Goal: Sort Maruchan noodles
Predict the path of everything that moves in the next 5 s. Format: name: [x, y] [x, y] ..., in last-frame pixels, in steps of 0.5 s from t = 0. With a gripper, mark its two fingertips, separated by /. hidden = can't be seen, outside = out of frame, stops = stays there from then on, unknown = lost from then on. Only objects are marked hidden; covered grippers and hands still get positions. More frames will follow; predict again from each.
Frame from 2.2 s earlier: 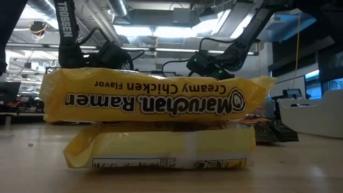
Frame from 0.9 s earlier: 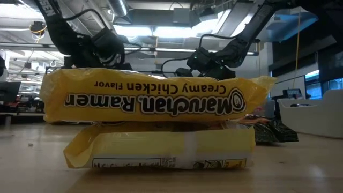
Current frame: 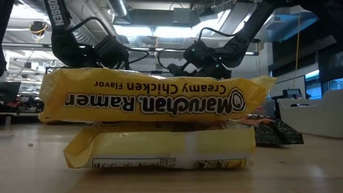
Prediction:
pink and yellow noodle packet: hidden hidden [181, 85] [205, 81] [234, 77] [248, 87] [250, 103] [252, 110] stops
robot's left gripper: [142, 124]/[144, 123] [152, 111]/[154, 110] [148, 113]/[150, 112] [154, 92]/[156, 89] [157, 85]/[160, 82] [157, 85]/[160, 83] [157, 85]/[160, 82] [157, 85]/[160, 82] [157, 85]/[160, 82] [156, 85]/[159, 82] [159, 81]/[162, 75]
robot's right gripper: [156, 99]/[165, 113] [155, 98]/[161, 110] [163, 94]/[165, 99] [194, 63]/[194, 66] [236, 73]/[236, 73] [253, 91]/[252, 92] [257, 104]/[255, 104] [256, 110]/[255, 110] [254, 101]/[253, 100] [226, 66]/[225, 69] [212, 72]/[204, 76]

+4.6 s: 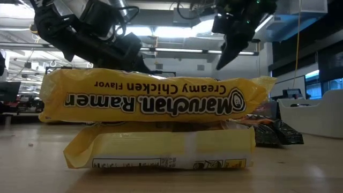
robot's left gripper: [156, 84]/[160, 82] [159, 80]/[162, 73] [159, 79]/[162, 72] [153, 109]/[157, 108] [153, 111]/[159, 111] [155, 128]/[161, 128] [158, 123]/[164, 121] [150, 97]/[155, 95] [156, 123]/[163, 122] [161, 114]/[166, 111] [141, 108]/[138, 109]
robot's right gripper: [220, 65]/[218, 69] [213, 70]/[204, 73] [210, 93]/[204, 94] [221, 112]/[214, 112] [211, 120]/[205, 118] [202, 109]/[194, 107] [205, 75]/[196, 77] [221, 105]/[209, 102] [208, 114]/[196, 109] [197, 92]/[187, 87] [209, 111]/[197, 106]

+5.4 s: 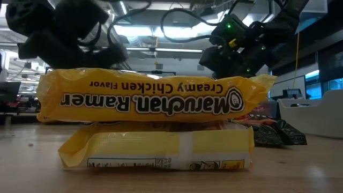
black and pink fire noodle packet: hidden hidden [175, 99] [177, 90] [182, 76] [179, 49] [174, 12] [174, 1] hidden hidden hidden
robot's left gripper: [138, 112]/[134, 122] [169, 107]/[165, 124] [172, 104]/[173, 111] [172, 96]/[176, 100] [171, 83]/[173, 81] [170, 68]/[173, 64] [165, 0]/outside outside outside outside outside
robot's right gripper: [201, 117]/[191, 113] [200, 116]/[191, 113] [196, 103]/[191, 99] [207, 63]/[201, 64] [222, 68]/[216, 70] [220, 53]/[213, 60] [211, 30]/[207, 39] [197, 9]/[193, 20] outside outside outside

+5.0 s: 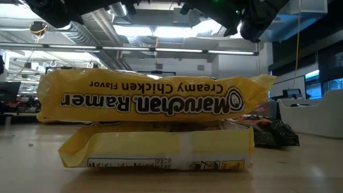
black and pink fire noodle packet: hidden [163, 0] [191, 22] [240, 45] [303, 68] [310, 83] [304, 95] [296, 99] [294, 100] stops
white plastic bin: [318, 115] [318, 115] [318, 115] [318, 115] [318, 115] [316, 115] [314, 115] stops
robot's left gripper: outside outside [141, 28]/[142, 19] [145, 67]/[149, 60] [146, 76]/[150, 71] [146, 76]/[150, 70] [147, 76]/[150, 70] [147, 75]/[150, 69] [147, 74]/[150, 67] [151, 63]/[154, 55] [157, 37]/[156, 24]
robot's right gripper: outside outside [187, 18]/[186, 20] [242, 42]/[241, 44] [319, 60]/[316, 63] [330, 81]/[322, 82] [312, 97]/[303, 95] [301, 96]/[288, 91] [286, 82]/[277, 78] [234, 68]/[226, 68] [232, 56]/[219, 63]

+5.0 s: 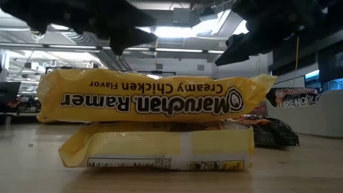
black and orange noodle packet: [258, 131] [258, 131] [258, 131] [258, 131] [255, 130] [252, 129] [252, 129] [244, 128] [224, 127] hidden hidden
robot's left gripper: [157, 37]/[156, 24] [150, 44]/[145, 29] [166, 69]/[165, 59] [200, 100]/[205, 96] [180, 118]/[184, 118] [178, 108]/[182, 106] [208, 99]/[213, 96] [189, 117]/[194, 117] [165, 88]/[168, 89] [192, 110]/[196, 111] [190, 124]/[195, 128]
robot's right gripper: [232, 56]/[219, 63] [248, 76]/[230, 84] [263, 97]/[248, 101] [290, 109]/[276, 109] [253, 122]/[252, 117] [239, 106]/[239, 102] [257, 100]/[253, 104] [242, 123]/[237, 116] [220, 106]/[219, 100] [216, 91]/[216, 98] [209, 101]/[211, 112]

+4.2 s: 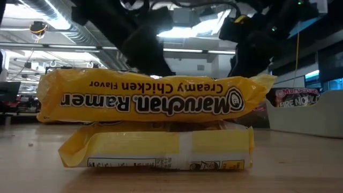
robot's left gripper: [175, 86]/[178, 86] [192, 121]/[197, 123] [190, 125]/[194, 129] [190, 126]/[194, 132] [191, 116]/[194, 121] [182, 116]/[186, 123] [182, 125]/[188, 130] [181, 127]/[187, 134] [185, 124]/[190, 131] [186, 123]/[191, 130] [186, 120]/[191, 127]
robot's right gripper: [224, 91]/[223, 92] [210, 97]/[212, 104] [209, 101]/[211, 114] [209, 116]/[211, 128] [210, 113]/[212, 128] [210, 110]/[211, 126] [210, 110]/[212, 126] [202, 113]/[207, 131] [201, 111]/[206, 132] [199, 104]/[204, 126] [205, 105]/[209, 121]

